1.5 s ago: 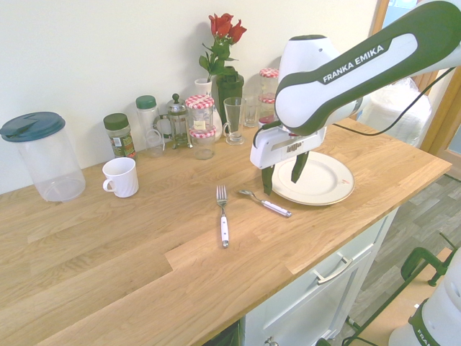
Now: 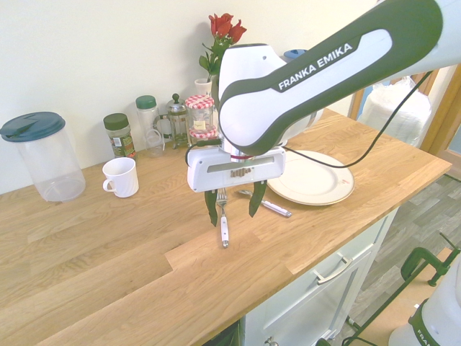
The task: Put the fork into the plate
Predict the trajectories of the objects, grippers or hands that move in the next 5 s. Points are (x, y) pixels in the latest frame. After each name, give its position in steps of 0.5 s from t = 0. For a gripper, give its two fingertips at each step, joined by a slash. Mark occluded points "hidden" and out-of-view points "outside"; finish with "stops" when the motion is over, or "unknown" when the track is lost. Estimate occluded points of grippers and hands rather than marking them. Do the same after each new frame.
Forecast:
fork with white handle: (223, 216) (223, 216) (223, 216) (223, 215) (221, 214) (224, 196) (263, 168) (285, 165) (296, 172) (300, 174) (300, 174)
robot gripper with dark green fingers: (215, 226)/(251, 217) (209, 230)/(244, 222) (216, 227)/(239, 223) (219, 230)/(229, 228) (217, 228)/(226, 226) (221, 211)/(230, 210) (262, 179)/(269, 178) (284, 175)/(290, 175) (295, 181)/(302, 182) (297, 182)/(305, 183) (297, 182)/(305, 183)

